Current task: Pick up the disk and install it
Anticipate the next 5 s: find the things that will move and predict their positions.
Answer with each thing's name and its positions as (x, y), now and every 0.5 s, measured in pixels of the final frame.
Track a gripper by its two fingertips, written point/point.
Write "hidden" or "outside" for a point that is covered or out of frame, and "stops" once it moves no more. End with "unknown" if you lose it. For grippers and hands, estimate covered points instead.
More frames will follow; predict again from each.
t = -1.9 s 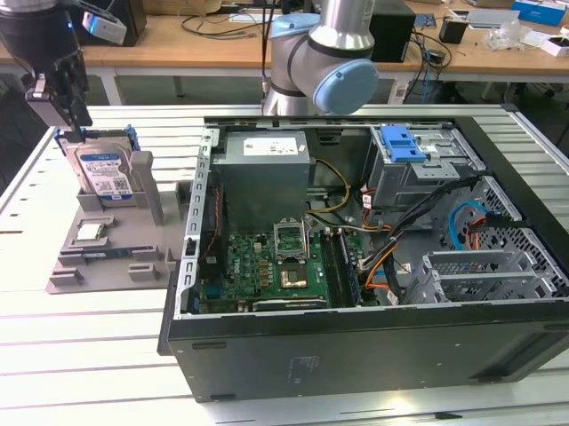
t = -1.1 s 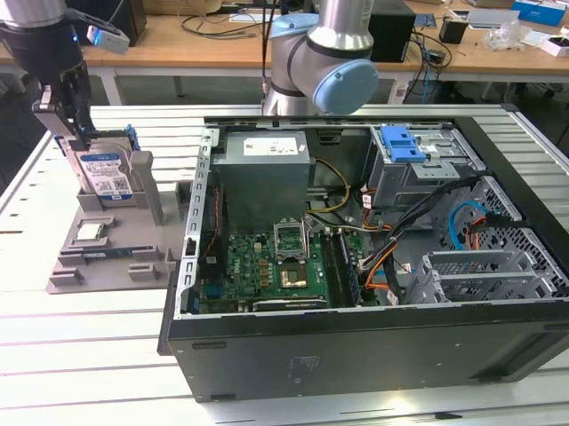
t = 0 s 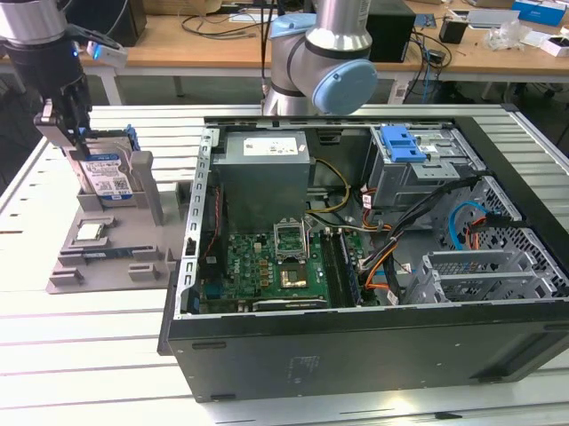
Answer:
hard disk in blue caddy: (104, 168) (104, 168) (104, 167) (105, 166) (105, 166) (104, 165) (103, 162) (101, 158) (100, 154) (98, 149) (96, 143)
black robot gripper: (82, 160)/(90, 142) (83, 162)/(91, 145) (84, 163)/(91, 148) (84, 162)/(89, 152) (84, 162)/(89, 152) (84, 161)/(88, 151) (83, 158)/(88, 148) (82, 155)/(86, 145) (79, 151)/(84, 141) (77, 144)/(81, 135) (74, 138)/(78, 128)

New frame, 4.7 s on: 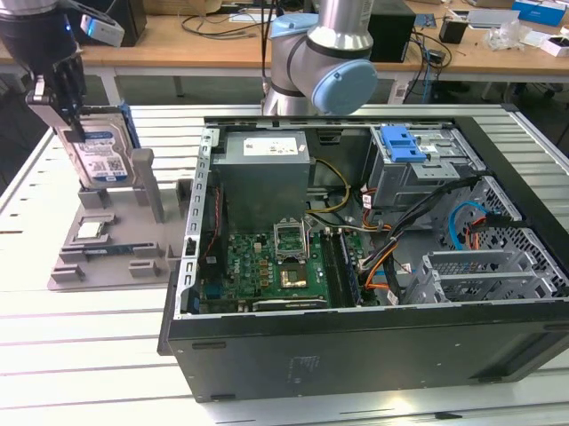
hard disk in blue caddy: (97, 146) (95, 141) (94, 137) (92, 132) (91, 126) (88, 118) (86, 111) (83, 102) (78, 91) (74, 80) (70, 69)
black robot gripper: (76, 142)/(80, 132) (73, 136)/(77, 126) (70, 129)/(75, 120) (67, 123)/(72, 113) (64, 116)/(69, 106) (61, 109)/(67, 99) (58, 102)/(63, 92) (54, 92)/(59, 83) (48, 80)/(54, 70) (42, 67)/(48, 58) (35, 53)/(42, 45)

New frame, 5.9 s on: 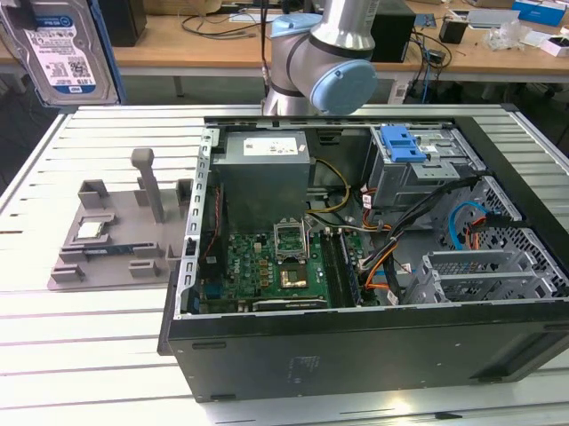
hard disk in blue caddy: (62, 49) (58, 38) (53, 27) (49, 16) (46, 9) (46, 8) (56, 7) (73, 7) (90, 7) (115, 8) (141, 8)

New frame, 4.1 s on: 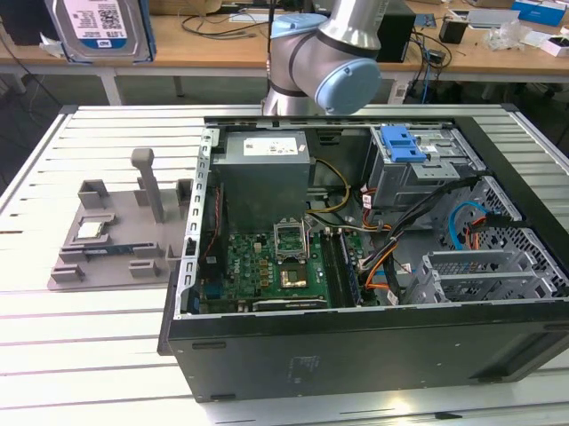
hard disk in blue caddy: (93, 7) (120, 8) (145, 8) (169, 8) (186, 9) (209, 9) (230, 10) (247, 11) (266, 11) (289, 12) (305, 12)

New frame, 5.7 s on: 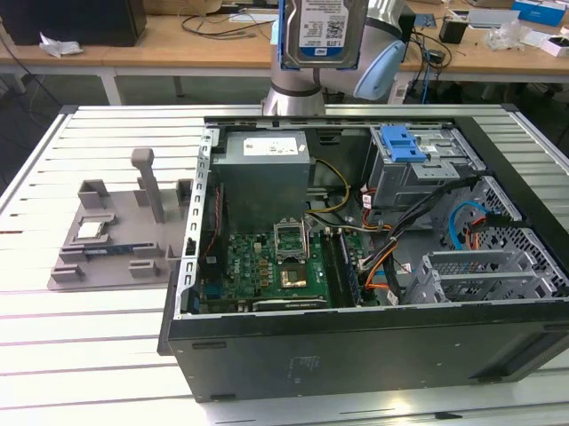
hard disk in blue caddy: (324, 12) (334, 13) (344, 14) (354, 15) (359, 21) (365, 31) (371, 40) (377, 48) (382, 56) (388, 65) (394, 73)
black robot gripper: outside outside outside outside outside (353, 3)/(351, 0) (357, 10)/(355, 4) (362, 18)/(360, 10) (366, 27)/(364, 17) (372, 37)/(369, 27) (376, 46)/(374, 35)

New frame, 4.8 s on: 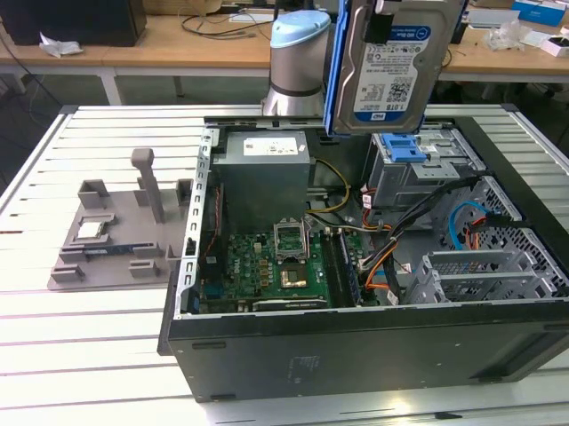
hard disk in blue caddy: (392, 71) (396, 77) (400, 81) (404, 85) (407, 90) (411, 95) (413, 101) (416, 107) (420, 116) (426, 125) (431, 135)
black robot gripper: (375, 43)/(373, 33) (378, 50)/(375, 39) (382, 57)/(378, 46) (386, 66)/(382, 54) (390, 73)/(386, 60) (392, 78)/(389, 66) (394, 84)/(391, 71) (397, 91)/(393, 78) (402, 101)/(397, 87) (407, 112)/(402, 97) (413, 123)/(407, 108)

